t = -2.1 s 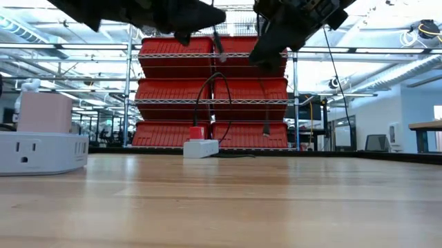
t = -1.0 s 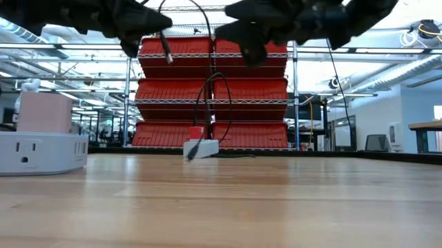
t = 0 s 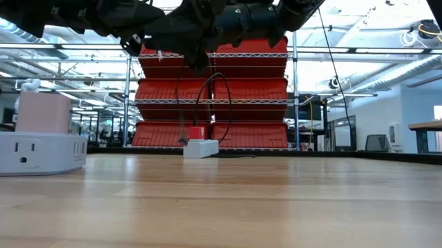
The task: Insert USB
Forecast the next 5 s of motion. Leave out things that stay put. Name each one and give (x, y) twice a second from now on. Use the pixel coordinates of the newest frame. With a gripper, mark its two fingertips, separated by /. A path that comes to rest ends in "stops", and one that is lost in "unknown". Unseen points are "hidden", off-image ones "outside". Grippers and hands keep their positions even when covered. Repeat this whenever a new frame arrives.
black USB cable: (175, 58) (174, 69) (181, 72) (182, 73) (182, 76) (183, 76) (196, 74) (203, 73) (176, 76) (142, 84) (131, 84)
pink USB charger: (43, 113) (43, 113) (43, 113) (43, 113) (43, 113) (42, 113) (41, 113) (40, 113) (42, 113) (54, 114) (55, 114)
robot's left gripper: (162, 14)/(162, 14) (163, 21)/(163, 20) (167, 29)/(167, 29) (167, 34)/(167, 34) (166, 38)/(166, 38) (166, 37)/(165, 35) (164, 12)/(161, 5) (57, 53)/(56, 52) outside outside outside
robot's right gripper: (146, 31)/(147, 43) (144, 37)/(145, 37) (148, 48)/(149, 51) (148, 51)/(154, 60) (150, 50)/(151, 51) (150, 49)/(150, 49) (156, 53)/(156, 53) (180, 51)/(180, 51) (132, 34)/(132, 34) (76, 31)/(76, 31) (80, 39)/(80, 39)

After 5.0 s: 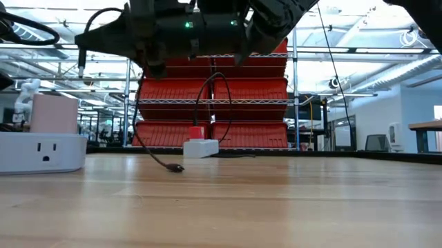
black USB cable: (131, 84) (127, 87) (126, 95) (124, 94) (124, 94) (123, 90) (133, 84) (134, 78) stops
large white power strip: (42, 153) (43, 153) (40, 153) (40, 153) (40, 153) (39, 131) (45, 150) (38, 155) (38, 155) (45, 155) (46, 155)
pink USB charger: (55, 114) (60, 115) (48, 114) (48, 114) (48, 114) (28, 86) (55, 104) (31, 108) (28, 108) (50, 110) (55, 110)
robot's left gripper: outside outside (13, 136)/(13, 136) (5, 98)/(4, 98) outside outside outside outside (12, 136)/(12, 136) (32, 135)/(32, 135) (33, 135)/(33, 135)
robot's right gripper: (80, 39)/(80, 39) (72, 46)/(72, 46) (76, 62)/(76, 62) (74, 58)/(74, 58) (74, 58)/(74, 58) (71, 49)/(71, 49) (84, 40)/(84, 40) (77, 38)/(77, 38) (69, 27)/(69, 27) (66, 41)/(66, 41) (66, 57)/(66, 57)

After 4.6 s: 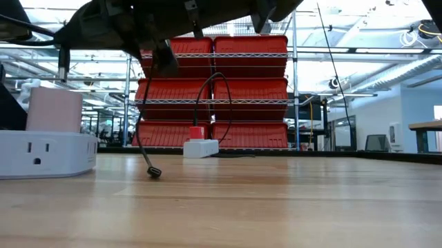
black USB cable: (130, 79) (131, 79) (132, 79) (133, 79) (134, 79) (134, 79) (130, 82) (123, 88) (119, 92) (119, 92) (124, 89)
robot's right gripper: (66, 40)/(66, 40) (66, 58)/(66, 58) (69, 68)/(69, 68) (75, 83)/(75, 83) (80, 96)/(80, 96) (81, 100)/(81, 100) (75, 105)/(75, 105) (73, 109)/(81, 112) (72, 105)/(80, 109) (66, 94)/(80, 100) (78, 92)/(91, 97)

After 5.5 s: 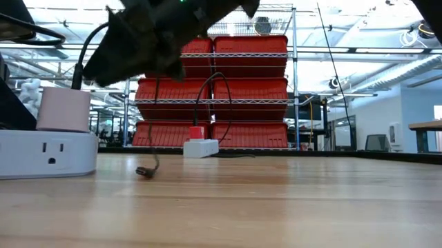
black USB cable: (135, 80) (137, 79) (131, 77) (129, 77) (127, 79) (127, 79) (126, 78) (124, 77) stops
large white power strip: (48, 155) (48, 155) (44, 154) (43, 154) (41, 154) stops
pink USB charger: (64, 110) (62, 110) (48, 109) (45, 109) (42, 110) (42, 110) (44, 111) (42, 112) (37, 112) stops
robot's left gripper: (33, 135)/(33, 135) (37, 130)/(37, 130) (40, 117)/(40, 117) (32, 69)/(32, 69) (49, 81)/(49, 81) (43, 80)/(43, 80) (39, 95)/(39, 95) (37, 92)/(37, 92) (28, 3)/(28, 3) (70, 3)/(70, 3) (127, 12)/(127, 11)
robot's right gripper: (91, 77)/(102, 83) (103, 82)/(108, 84) (116, 93)/(116, 93) (119, 95)/(119, 95) (123, 99)/(123, 99) (128, 101)/(128, 101) (128, 102)/(128, 102) (129, 100)/(129, 100) (149, 48)/(149, 48) (195, 50)/(195, 50) (252, 36)/(252, 36)

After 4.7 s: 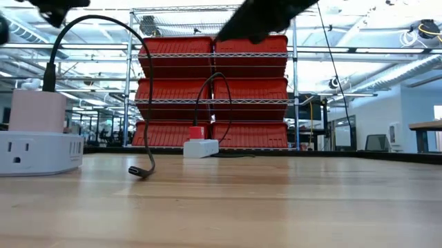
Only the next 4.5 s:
robot's left gripper: (89, 3)/(89, 3) (141, 31)/(141, 31) (126, 55)/(126, 55) (122, 69)/(122, 69) stops
robot's right gripper: (219, 38)/(219, 38) (276, 28)/(276, 28) (330, 51)/(330, 51) (340, 59)/(340, 59) (335, 74)/(335, 74) (335, 74)/(335, 74) (332, 84)/(332, 84) stops

